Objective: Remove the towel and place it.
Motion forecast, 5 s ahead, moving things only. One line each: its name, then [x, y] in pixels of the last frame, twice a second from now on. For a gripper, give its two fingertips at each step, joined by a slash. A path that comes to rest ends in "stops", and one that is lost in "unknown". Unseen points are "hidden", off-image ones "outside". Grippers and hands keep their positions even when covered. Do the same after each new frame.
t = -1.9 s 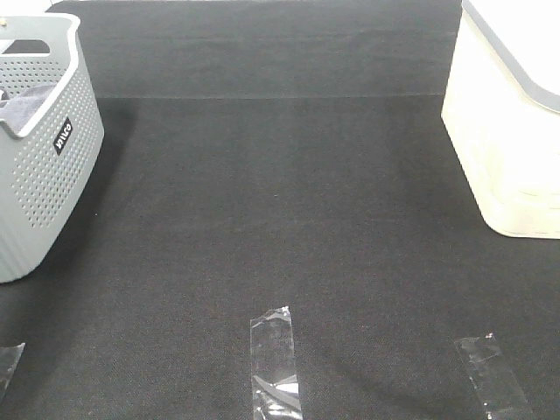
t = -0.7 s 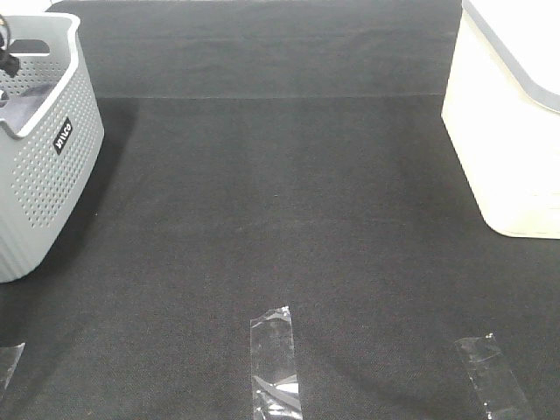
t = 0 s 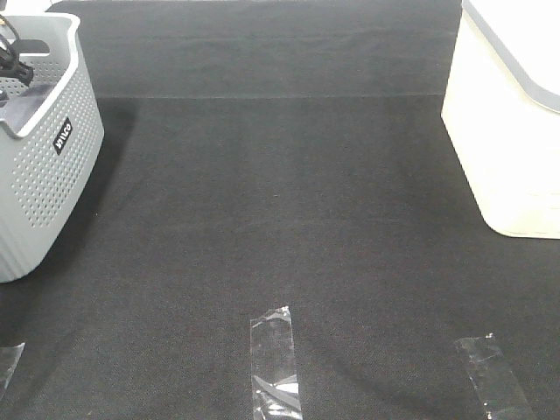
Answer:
grey towel: [23, 107] [21, 103] [17, 93] [16, 60] [50, 44] [130, 52] [166, 63] [177, 68] stops
right gripper: outside outside outside outside outside outside [453, 166]/[486, 129] [397, 100]/[436, 72] [342, 106]/[373, 81] [295, 109]/[320, 85] [294, 103]/[319, 81]

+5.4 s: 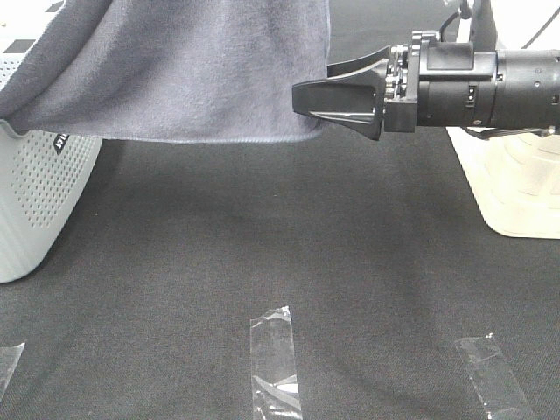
grey towel: [180, 70] [183, 70] [198, 74] [228, 69] [290, 61] [379, 60] [315, 63] [302, 75] [300, 76] [299, 80] [299, 85]
right gripper: [293, 98]/[318, 78] [288, 100]/[300, 90] [290, 101]/[294, 97] [341, 68]/[344, 64] [403, 29]/[404, 24] outside outside outside outside outside outside

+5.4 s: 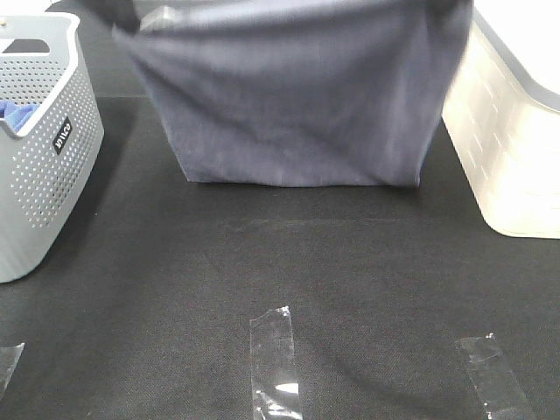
grey towel: [299, 89] [297, 171] [299, 251] [309, 302] stops
left gripper: [128, 32]/[135, 30] [98, 172]/[107, 170] [77, 275]/[87, 273] outside outside outside [22, 296]/[118, 299] [48, 259]/[136, 263] [91, 199]/[166, 202] [134, 138]/[196, 141] [164, 136]/[215, 138]
right gripper: [437, 13]/[444, 15] [487, 163]/[496, 166] [524, 274]/[534, 276] outside outside outside [512, 299]/[558, 299] [483, 259]/[528, 259] [434, 191]/[476, 191] [386, 123]/[423, 124] [376, 133]/[410, 130]

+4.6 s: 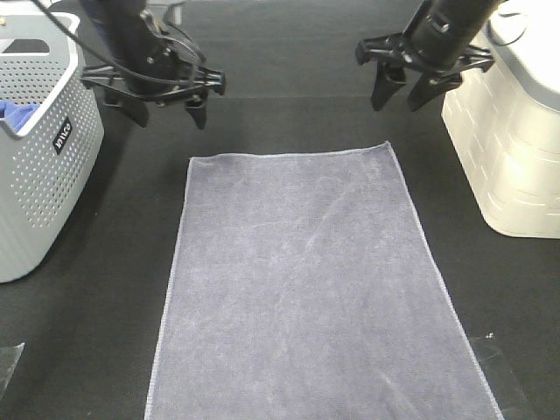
grey towel: [311, 299] [311, 299] [311, 299] [311, 299] [311, 299] [311, 299] [311, 299] [307, 294] [302, 284] [297, 266] [294, 264]
left gripper: [143, 126]/[202, 129] [167, 138]/[217, 140] [170, 154]/[218, 157] [171, 153]/[219, 153] [171, 150]/[219, 149] [173, 167]/[215, 167] [188, 169]/[208, 170] [186, 154]/[196, 155] [180, 134]/[185, 134] [186, 101]/[191, 100] [190, 91]/[195, 90]
right gripper: [376, 109]/[413, 110] [376, 138]/[410, 134] [380, 151]/[411, 146] [382, 156]/[399, 153] [384, 159]/[388, 158] [384, 159]/[388, 158] [384, 159]/[388, 158] [381, 150]/[385, 149] [376, 132]/[381, 132] [371, 86]/[375, 86] [365, 87]/[370, 87]

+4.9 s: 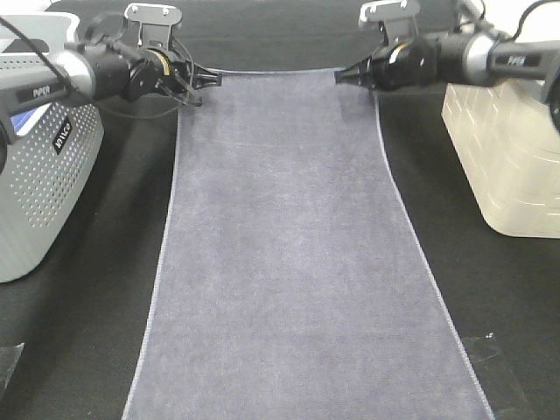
grey towel: [294, 263] [295, 271] [295, 274] stops
left gripper: [190, 89]/[195, 88] [191, 99]/[196, 98] [186, 105]/[199, 104] [179, 108]/[202, 105] [166, 90]/[199, 87] [154, 53]/[188, 51] outside outside outside outside outside
right gripper: [366, 84]/[371, 84] [362, 103]/[367, 103] [355, 98]/[360, 109] [349, 95]/[352, 116] [348, 92]/[350, 116] [356, 48]/[360, 72] [374, 18]/[415, 25] [407, 12]/[481, 6] outside outside outside

